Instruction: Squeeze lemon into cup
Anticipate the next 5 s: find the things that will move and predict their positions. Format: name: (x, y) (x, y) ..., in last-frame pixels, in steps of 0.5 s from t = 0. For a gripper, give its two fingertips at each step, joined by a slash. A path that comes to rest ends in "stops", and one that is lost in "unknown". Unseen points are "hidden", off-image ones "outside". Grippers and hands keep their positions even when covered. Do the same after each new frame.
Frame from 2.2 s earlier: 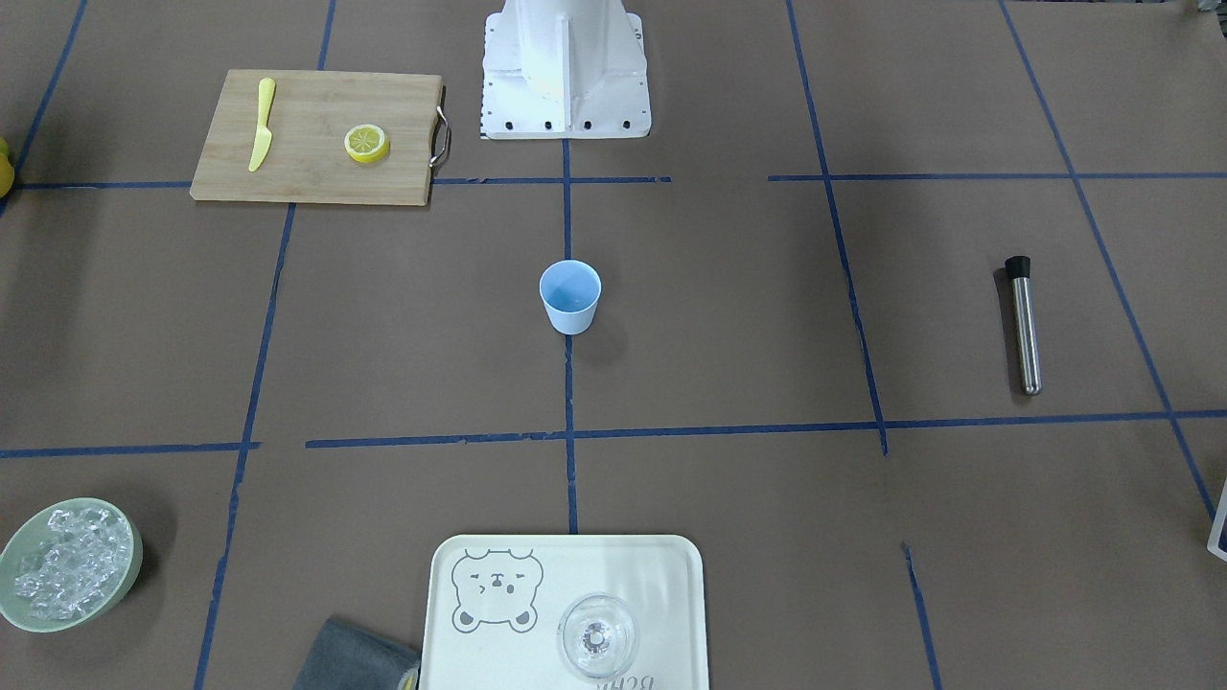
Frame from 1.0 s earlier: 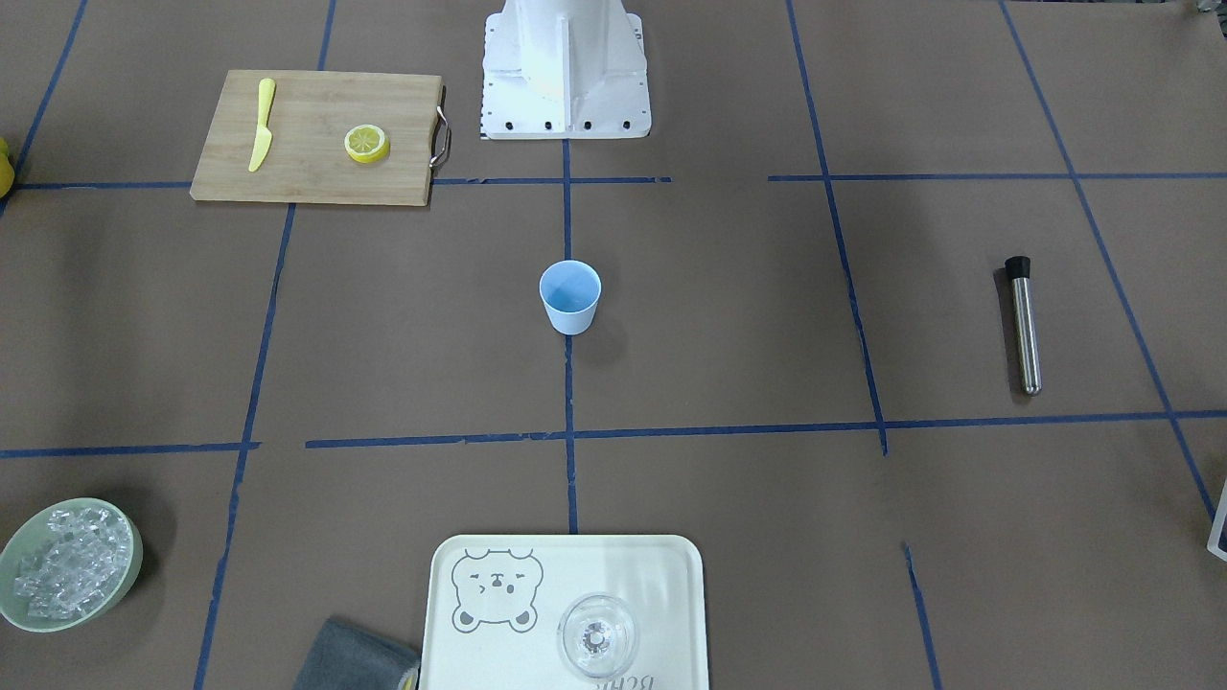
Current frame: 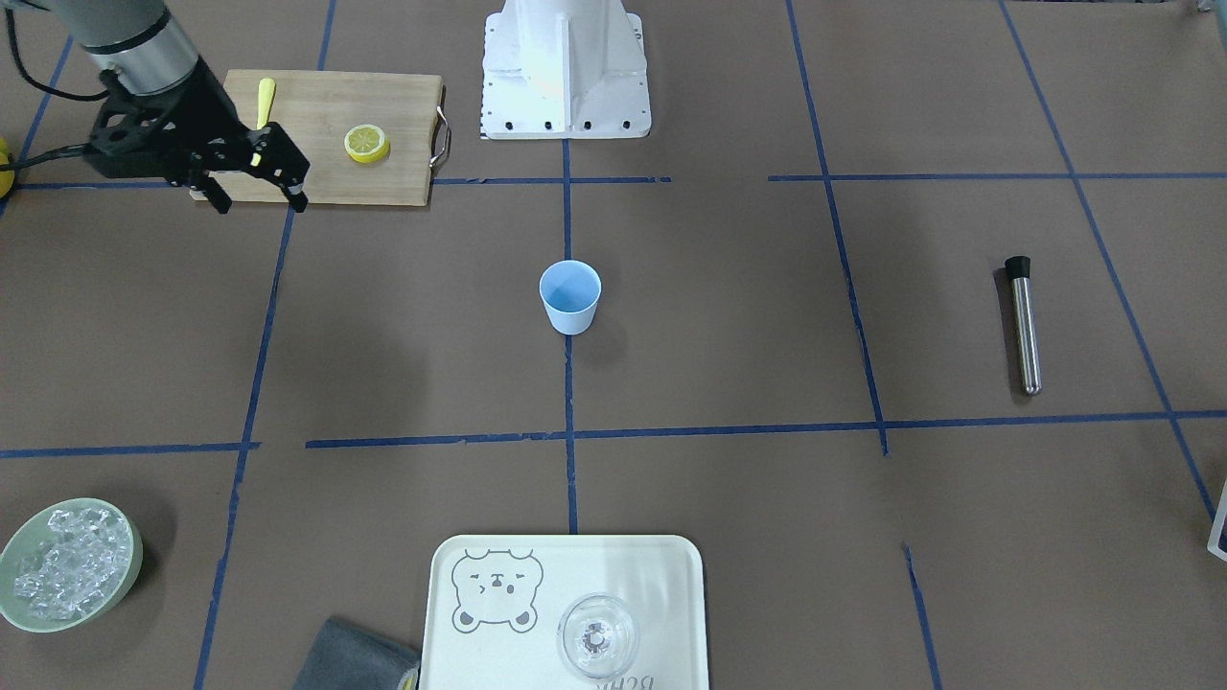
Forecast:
robot's left gripper: outside outside/(1175, 278) (1205, 326)/(1117, 303) (1201, 341)/(1114, 317) stops
robot's right gripper: (302, 208)/(232, 209) (392, 171)/(328, 171) (404, 154)/(343, 154) (394, 153)/(333, 152) (397, 151)/(337, 150) (398, 151)/(338, 150) (398, 153)/(341, 151) (392, 155)/(351, 154) (390, 155)/(352, 154) (392, 154)/(343, 153) (398, 145)/(342, 144)

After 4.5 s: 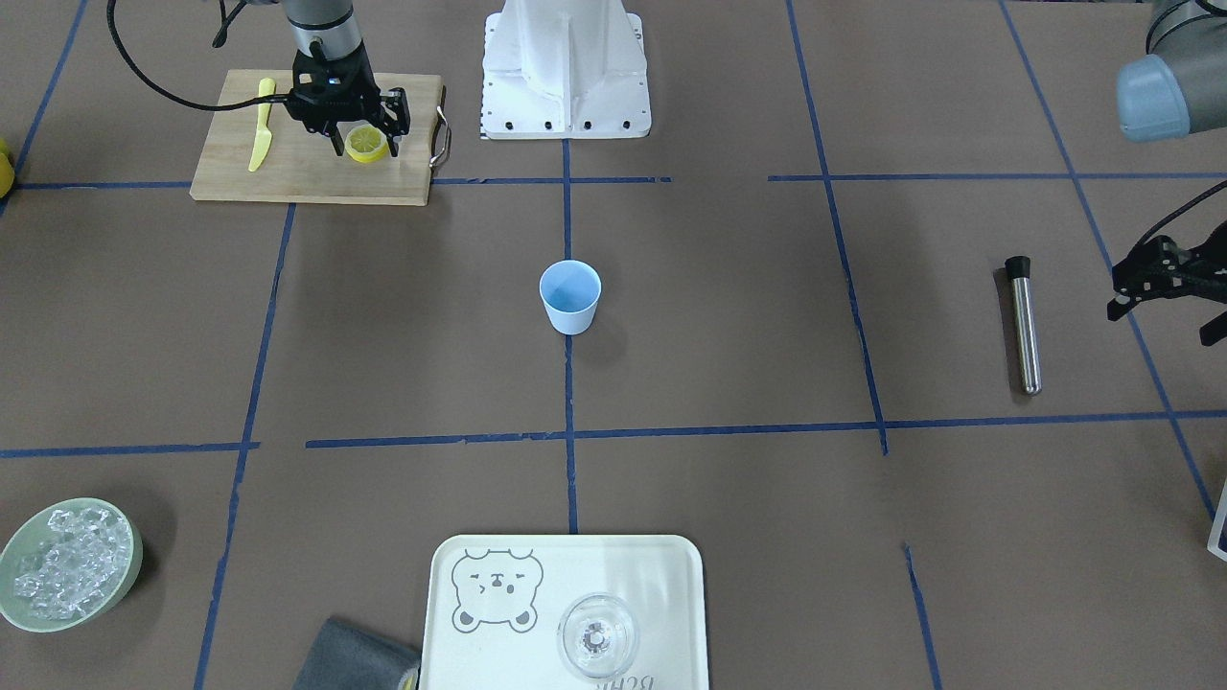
robot's right gripper: (393, 153)/(342, 152) (398, 144)/(342, 144) (398, 141)/(342, 141) (396, 144)/(340, 143) (393, 146)/(339, 146) (385, 149)/(344, 148) (383, 146)/(344, 145) (369, 152)/(348, 151) (361, 159)/(344, 158) (367, 154)/(350, 154) (400, 152)/(384, 152)

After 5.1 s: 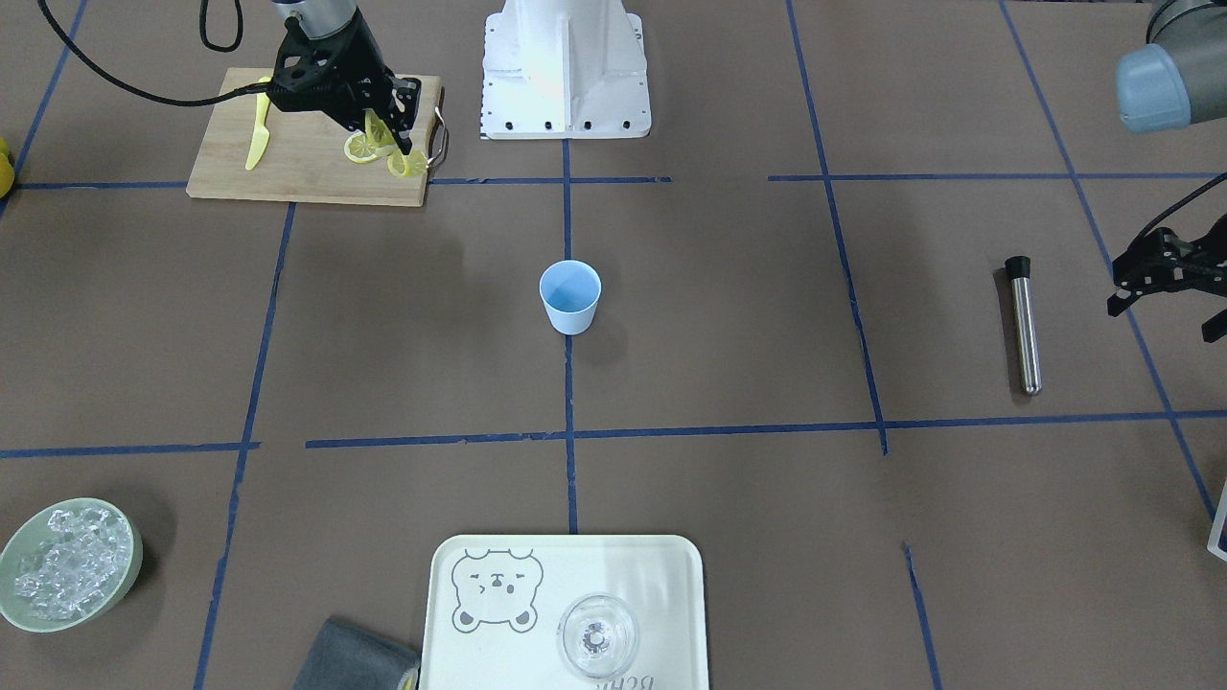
lemon slice: (389, 146) (450, 163) (512, 225) (545, 264) (554, 277) (561, 286) (566, 293) (572, 300) stops
lemon slice: (378, 130) (439, 146) (501, 207) (536, 244) (546, 257) (528, 244) (492, 214) (446, 211) (437, 217) stops
robot's left gripper: (1202, 336)/(1114, 311) (1202, 336)/(1114, 311) (1201, 336)/(1114, 311) (1201, 336)/(1113, 311) (1200, 336)/(1113, 311) (1201, 335)/(1114, 310) (1201, 335)/(1114, 310) (1201, 335)/(1114, 311) (1201, 337)/(1114, 312) (1186, 346)/(1104, 325) (1125, 352)/(1051, 333)
robot's right gripper: (408, 152)/(392, 152) (467, 169)/(450, 169) (527, 229)/(509, 228) (561, 278)/(542, 277) (571, 284)/(544, 282) (577, 284)/(546, 281) (585, 278)/(545, 275) (592, 275)/(537, 271) (589, 278)/(527, 272) (502, 289)/(426, 282) (336, 287)/(250, 291)

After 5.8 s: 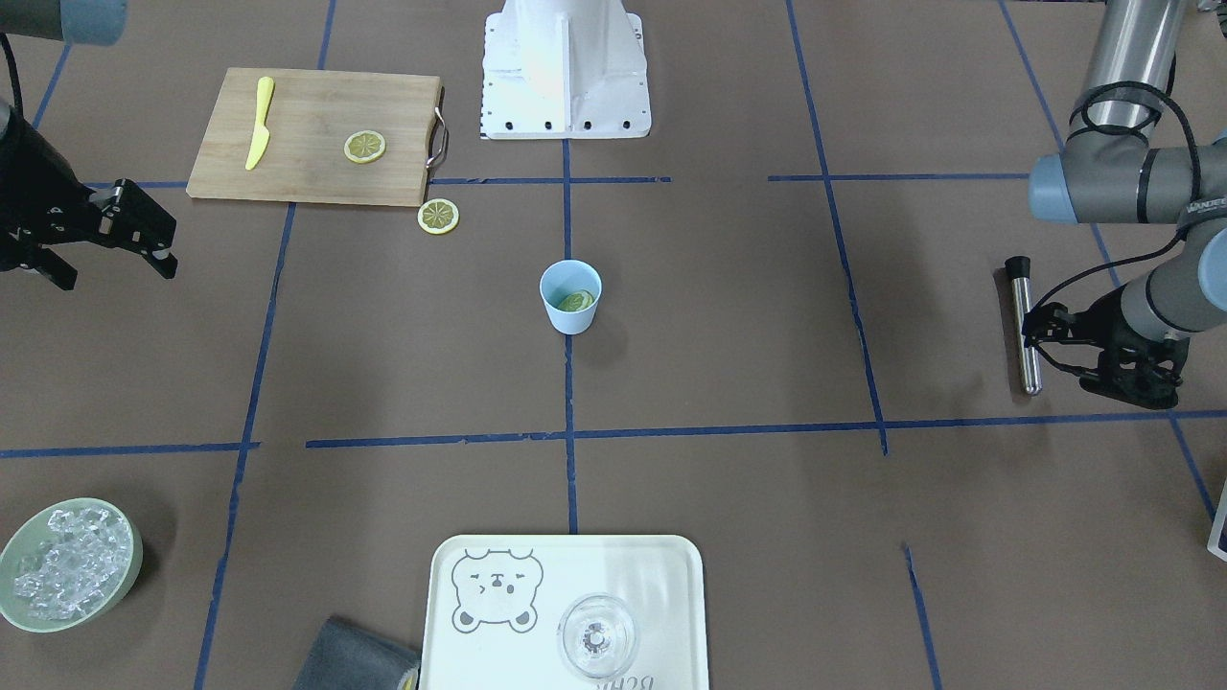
steel muddler with black tip: (1024, 326) (1025, 326) (1025, 326) (1023, 326) (1044, 334) (1068, 344) (958, 317) (850, 290) (763, 261) (677, 232) (629, 229)
robot's left gripper: (1096, 362)/(1028, 343) (1073, 363)/(1007, 344) (1053, 361)/(1001, 347) (1032, 356)/(1013, 351) (1054, 361)/(1032, 354) (1095, 363)/(1066, 358) (965, 335)/(936, 327) (879, 297)/(849, 284) (799, 260)/(770, 244) (692, 227)/(665, 213) (633, 198)/(608, 188)
robot's right gripper: (170, 271)/(77, 282) (157, 267)/(64, 278) (153, 268)/(60, 278) (153, 268)/(59, 278) (149, 267)/(55, 277) (146, 264)/(53, 272) (125, 262)/(34, 268) (75, 251)/outside outside outside outside

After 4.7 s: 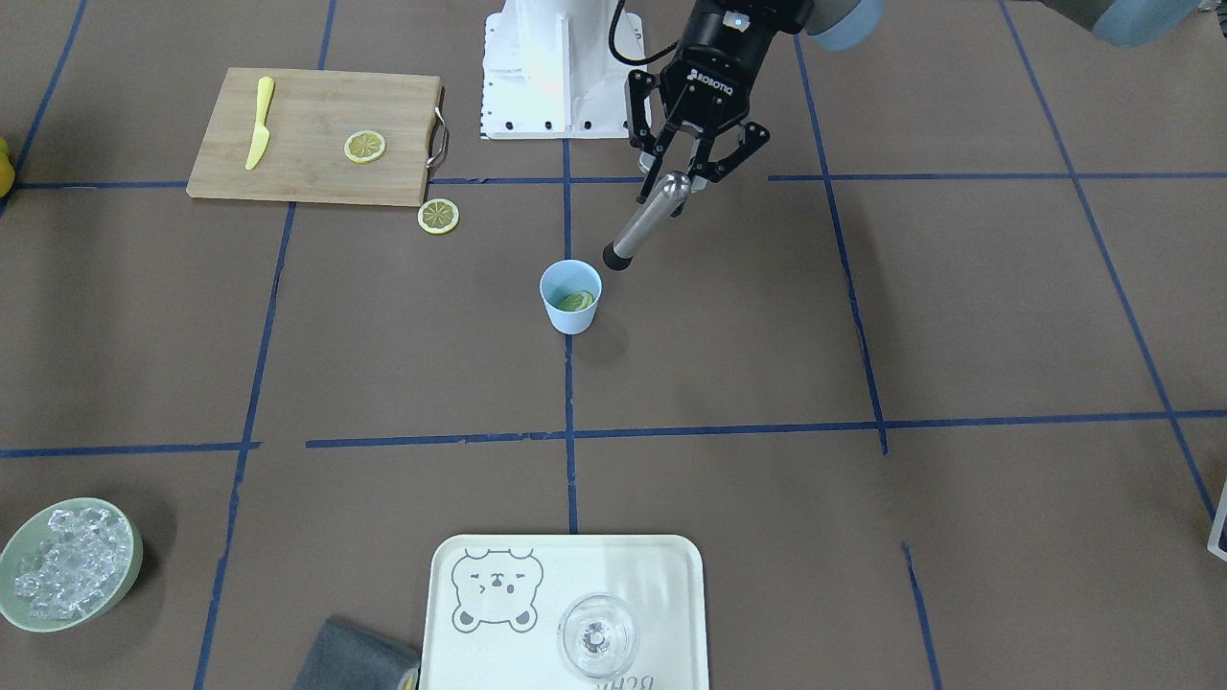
steel muddler with black tip: (646, 222) (619, 233) (592, 244) (580, 254) (582, 263) (583, 250) (583, 222) (631, 207) (750, 213) (833, 208) (876, 226)
robot's left gripper: (670, 212)/(643, 201) (615, 201)/(591, 193) (595, 221)/(571, 214) (596, 248)/(573, 241) (598, 258)/(575, 251) (590, 238)/(567, 230) (589, 185)/(564, 174) (625, 212)/(602, 197) (747, 235)/(727, 219) (866, 231)/(847, 223) (893, 248)/(874, 248)

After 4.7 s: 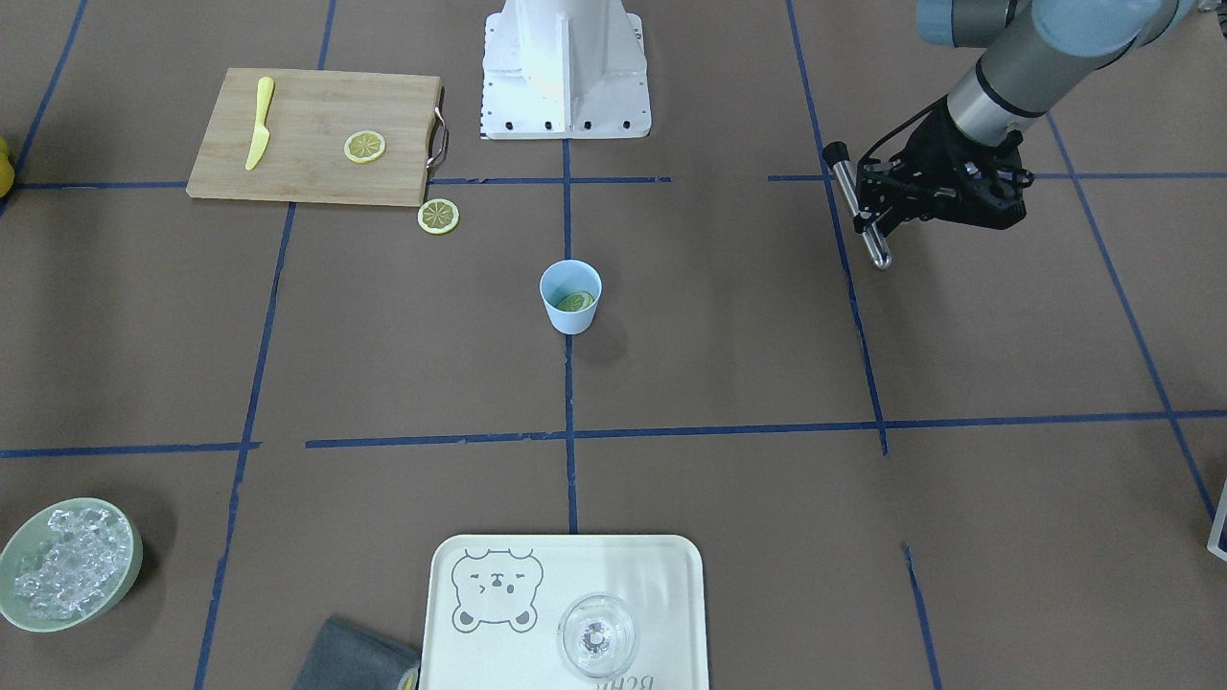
steel muddler with black tip: (857, 205) (889, 243) (925, 290) (940, 303) (945, 307) stops
robot's left gripper: (876, 232)/(857, 229) (909, 266)/(889, 266) (941, 321)/(921, 320) (957, 330)/(936, 330) (969, 334)/(948, 335) (972, 335)/(951, 337) (1002, 332)/(933, 339) (1093, 343)/(1011, 348) outside outside outside

